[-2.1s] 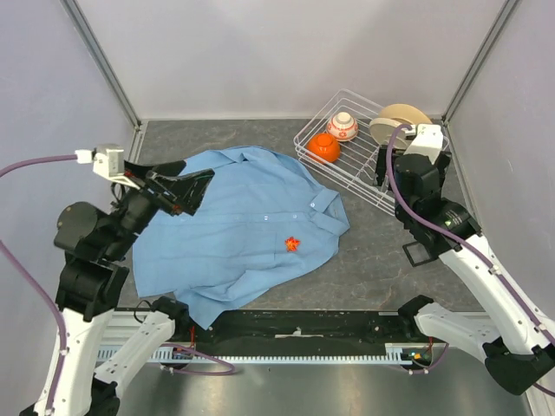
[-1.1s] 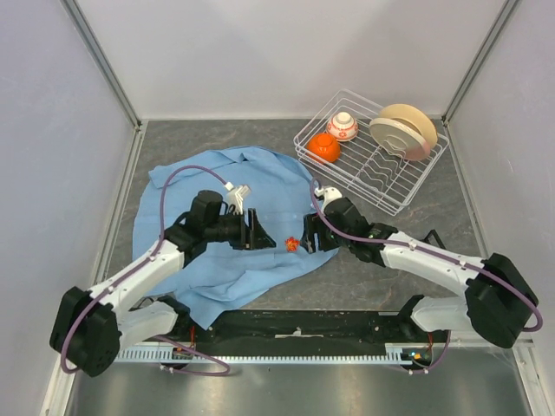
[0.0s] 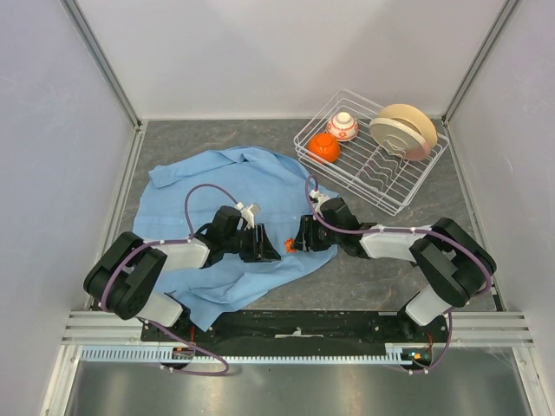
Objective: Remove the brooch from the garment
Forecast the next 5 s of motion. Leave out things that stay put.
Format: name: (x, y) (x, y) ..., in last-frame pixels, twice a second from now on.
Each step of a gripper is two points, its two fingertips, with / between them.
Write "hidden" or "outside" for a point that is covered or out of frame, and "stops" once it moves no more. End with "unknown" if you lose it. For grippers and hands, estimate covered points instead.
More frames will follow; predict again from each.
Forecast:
robot's left gripper: (272, 259)/(280, 257) (272, 259)/(280, 258) (271, 260)/(279, 258) (271, 260)/(279, 259) (272, 262)/(280, 261) (273, 261)/(281, 259) (272, 245)/(282, 243) (276, 247)/(281, 246) (274, 244)/(282, 242) stops
robot's right gripper: (293, 246)/(303, 245) (291, 244)/(300, 242) (288, 250)/(296, 248) (287, 244)/(297, 241) (285, 245)/(293, 243) (279, 242)/(287, 240) (288, 239)/(298, 238) (293, 244)/(298, 244) (286, 245)/(291, 245) (285, 246)/(289, 246) (282, 246)/(285, 246)

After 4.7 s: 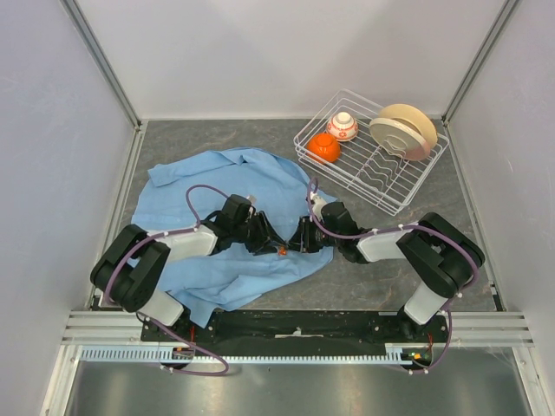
orange leaf-shaped brooch: (282, 250) (282, 250) (278, 250) (270, 247) (266, 244) (266, 244) (265, 239) (266, 233) (268, 230) stops
robot's left gripper: (278, 249)/(285, 244) (274, 243)/(286, 235) (271, 243)/(279, 236) (252, 242)/(264, 232) (253, 242)/(261, 236) (250, 238)/(255, 235) (245, 237)/(252, 233) (250, 236)/(255, 233) (255, 230)/(261, 227) (260, 229)/(264, 228) (260, 231)/(266, 229)
robot's right gripper: (285, 247)/(288, 247) (280, 246)/(285, 245) (275, 248)/(280, 247) (265, 247)/(272, 245) (261, 242)/(270, 239) (264, 243)/(275, 240) (262, 238)/(272, 236) (265, 229)/(272, 228) (266, 227)/(270, 227) stops

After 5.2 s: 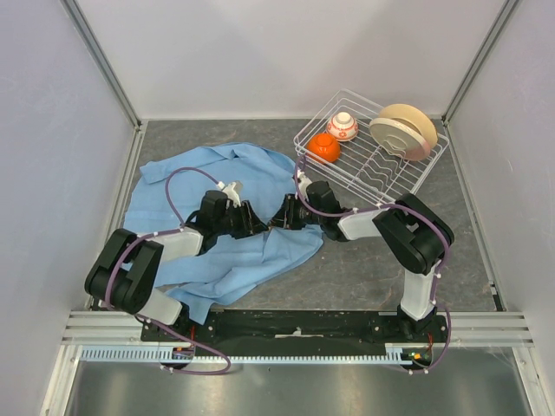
robot's right gripper: (269, 224)/(273, 224) (269, 224)/(275, 224) (276, 226)/(284, 225) (275, 219)/(283, 217) (275, 222)/(281, 220) (276, 221)/(279, 220) (277, 218)/(277, 218) (277, 220)/(283, 217) (279, 221)/(281, 220) stops

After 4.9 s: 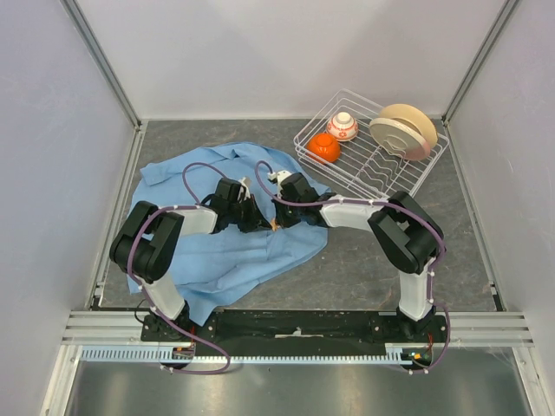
robot's left gripper: (271, 227)/(271, 227) (270, 227)/(270, 227) (270, 228)/(270, 228) (265, 221)/(270, 219) (267, 223)/(271, 221) (269, 235)/(271, 234) (269, 239)/(271, 238) (269, 240)/(271, 239) (270, 231)/(272, 230) (269, 223)/(274, 219) (268, 226)/(273, 224)
robot's right gripper: (277, 222)/(277, 222) (276, 222)/(276, 222) (279, 226)/(279, 226) (281, 229)/(281, 229) (279, 222)/(290, 217) (284, 220)/(291, 218) (285, 226)/(290, 226) (286, 226)/(289, 227) (287, 224)/(287, 224) (285, 224)/(285, 224) (285, 220)/(285, 220)

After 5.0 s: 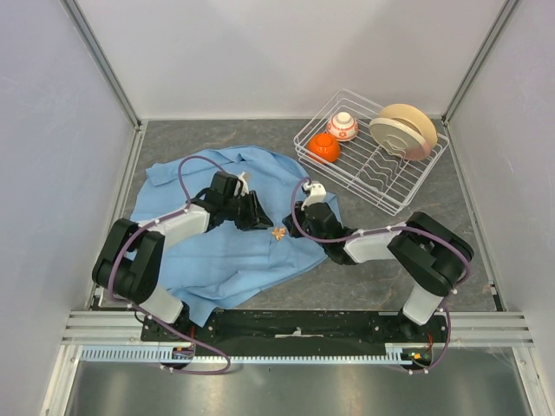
orange leaf-shaped brooch: (278, 233) (276, 236) (274, 238) (272, 239) hidden hidden hidden hidden hidden (265, 205) (260, 205)
robot's left gripper: (268, 226)/(272, 224) (259, 236)/(261, 235) (257, 239)/(259, 238) (257, 240)/(259, 239) (257, 240)/(259, 239) (257, 242)/(259, 241) (257, 244)/(258, 243) (257, 247)/(258, 246) (248, 230)/(257, 225) (255, 249)/(259, 245) (251, 258)/(254, 256)
robot's right gripper: (284, 219)/(284, 219) (279, 224)/(288, 219) (272, 236)/(283, 226) (269, 236)/(280, 224) (271, 229)/(276, 224) (272, 224)/(274, 223) (265, 223)/(265, 223) (264, 214)/(264, 214) (271, 201)/(271, 201) (270, 206)/(270, 206) (264, 202)/(264, 202)

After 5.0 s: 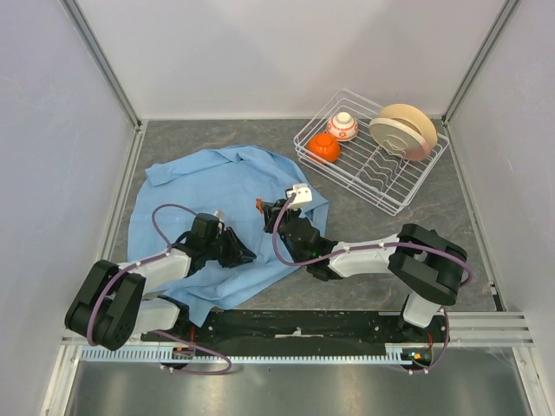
orange leaf-shaped brooch: (259, 205) (264, 230) (267, 237) (272, 239) (273, 240) (273, 240) (271, 239) (270, 239) (270, 239) (269, 239) (258, 231)
robot's left gripper: (251, 258)/(254, 256) (247, 256)/(252, 253) (252, 248)/(258, 245) (247, 259)/(253, 255) (267, 224)/(270, 223) (270, 232)/(274, 231) (269, 234)/(273, 234) (266, 231)/(272, 231) (263, 235)/(268, 235) (264, 235)/(264, 235) (253, 227)/(253, 227)
robot's right gripper: (264, 201)/(264, 201) (259, 213)/(276, 208) (290, 225)/(298, 224) (313, 239)/(321, 238) (295, 245)/(303, 242) (300, 254)/(306, 252) stops

